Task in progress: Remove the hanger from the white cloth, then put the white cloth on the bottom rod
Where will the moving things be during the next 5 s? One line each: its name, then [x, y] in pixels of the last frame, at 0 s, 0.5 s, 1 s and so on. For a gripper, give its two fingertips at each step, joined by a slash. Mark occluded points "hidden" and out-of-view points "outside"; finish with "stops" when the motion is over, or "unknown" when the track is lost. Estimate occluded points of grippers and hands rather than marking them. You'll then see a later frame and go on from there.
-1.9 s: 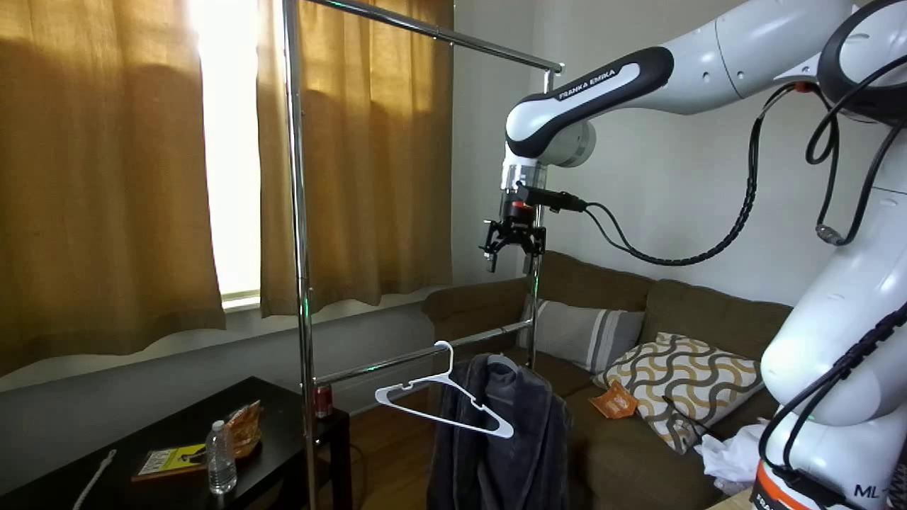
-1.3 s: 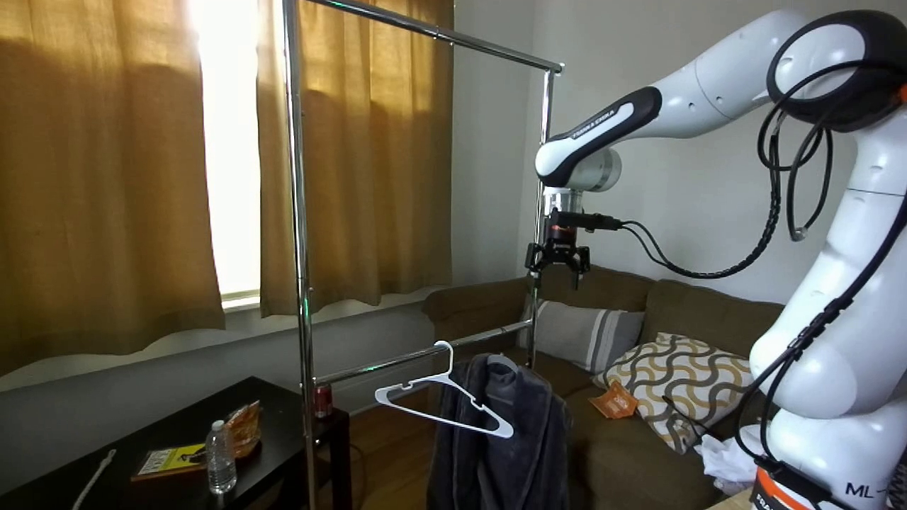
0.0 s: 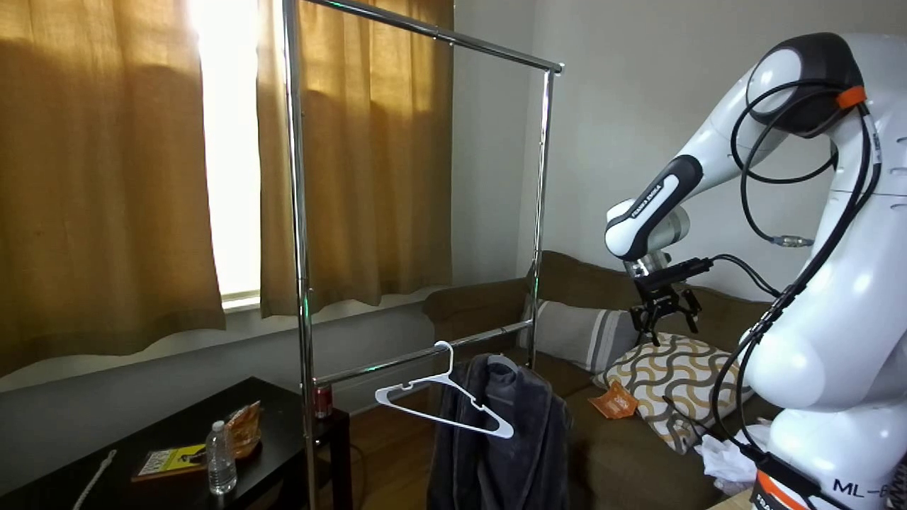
white cloth: [740, 456] [740, 456] [740, 456] [740, 456] [740, 456] [740, 456] [740, 456] [740, 456] [741, 455] [743, 444] [746, 421]
gripper: [693, 333]/[659, 345] [695, 334]/[661, 347] [700, 363]/[667, 372] [710, 387]/[674, 393] [718, 397]/[683, 404] [721, 417]/[687, 426] [718, 433]/[685, 443] [724, 448]/[696, 458] [725, 451]/[714, 455] [734, 433]/[730, 434] [738, 399]/[734, 401]

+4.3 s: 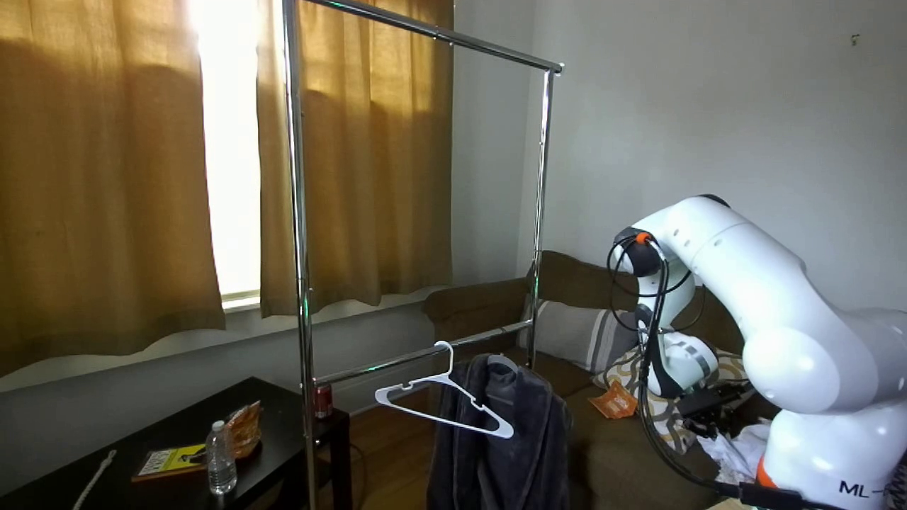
white cloth: [741, 453] [745, 433] [744, 411] [732, 401] [706, 386] [703, 393] [718, 430] [692, 451] [683, 458] stops
black hanger: [694, 429] [698, 427] [699, 421] [699, 417] [686, 420] [683, 432] [689, 455] [674, 465] stops
gripper: [727, 445]/[724, 446] [738, 415]/[734, 417] [737, 382]/[734, 383] [715, 354]/[712, 356] [687, 327]/[683, 328] [715, 323]/[711, 324] [760, 336]/[759, 336] [774, 355]/[766, 355] [749, 370]/[718, 371] [752, 368]/[714, 369] [710, 377]/[673, 379]

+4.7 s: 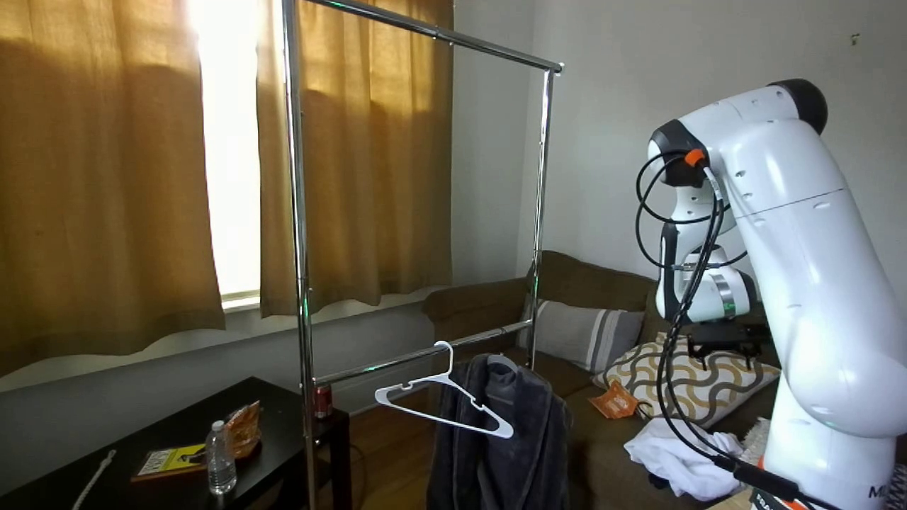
white cloth: [683, 458] [683, 458] [683, 458] [683, 458] [683, 458] [683, 457] [686, 455] [688, 443] [692, 419] [674, 397] [677, 379]
black hanger: [669, 469] [669, 469] [669, 469] [669, 469] [669, 469] [669, 469] [668, 467] [661, 456] [653, 455] [623, 473] [605, 494]
gripper: [746, 368]/[706, 369] [696, 387]/[660, 388] [686, 410]/[653, 413] [673, 424]/[643, 428] [666, 436]/[637, 439] [661, 445]/[647, 447] [662, 433]/[660, 433] [677, 398]/[675, 398] [689, 367]/[687, 367] [682, 339]/[680, 339] [687, 315]/[685, 315]

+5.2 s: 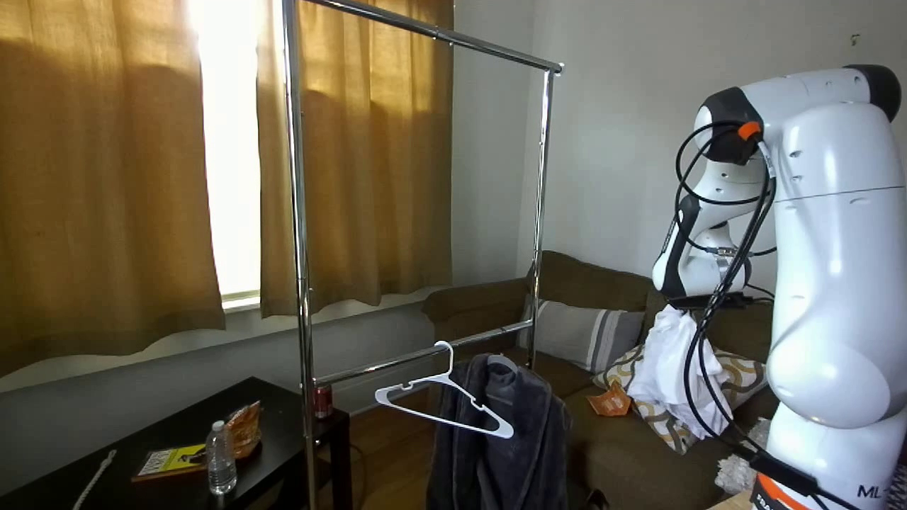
white cloth: [679, 373] [652, 386] [625, 399] [617, 393] [604, 383] [582, 363] [571, 349] [561, 336] [544, 322] [509, 311] [486, 312]
gripper: [685, 316]/[683, 316] [661, 334]/[659, 334] [639, 340]/[637, 340] [639, 339]/[637, 339] [599, 329]/[597, 329] [585, 313]/[583, 314] [575, 294]/[573, 295] [561, 271]/[559, 271] [542, 258]/[540, 259] [505, 248]/[503, 248] [485, 246]/[484, 246]

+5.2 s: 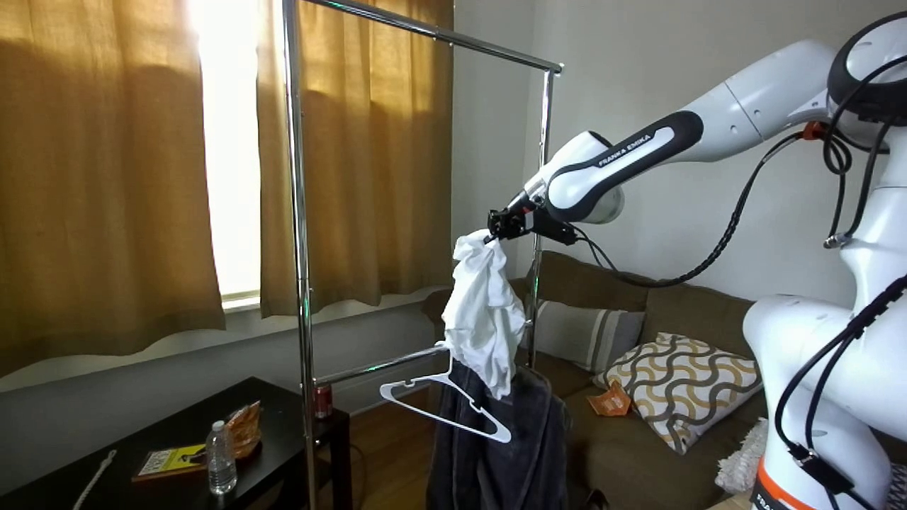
white cloth: [483, 310] [485, 306] [485, 318] [485, 327] [485, 327] [485, 334] [485, 336] [485, 349] [485, 357] stops
gripper: [487, 244]/[485, 243] [476, 243]/[475, 242] [481, 259]/[480, 258] [476, 268]/[474, 268] [476, 266]/[475, 266] [476, 273]/[475, 273] [473, 275]/[472, 275] [468, 297]/[467, 297] [466, 313]/[464, 314] [469, 330]/[468, 331] [473, 328]/[464, 334]

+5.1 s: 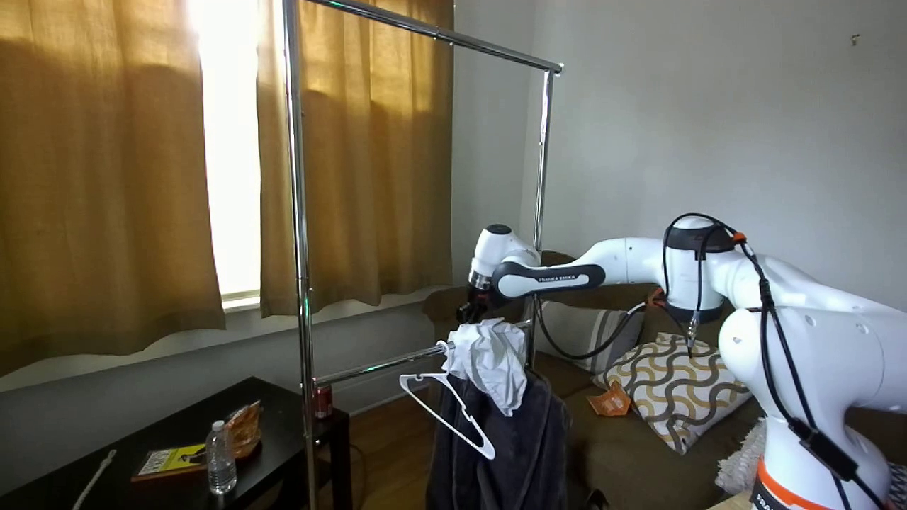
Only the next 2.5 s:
gripper: [473, 326]/[463, 332] [470, 304]/[451, 312] [464, 284]/[444, 291] [464, 269]/[445, 276] [486, 256]/[468, 264] [502, 249]/[484, 256]

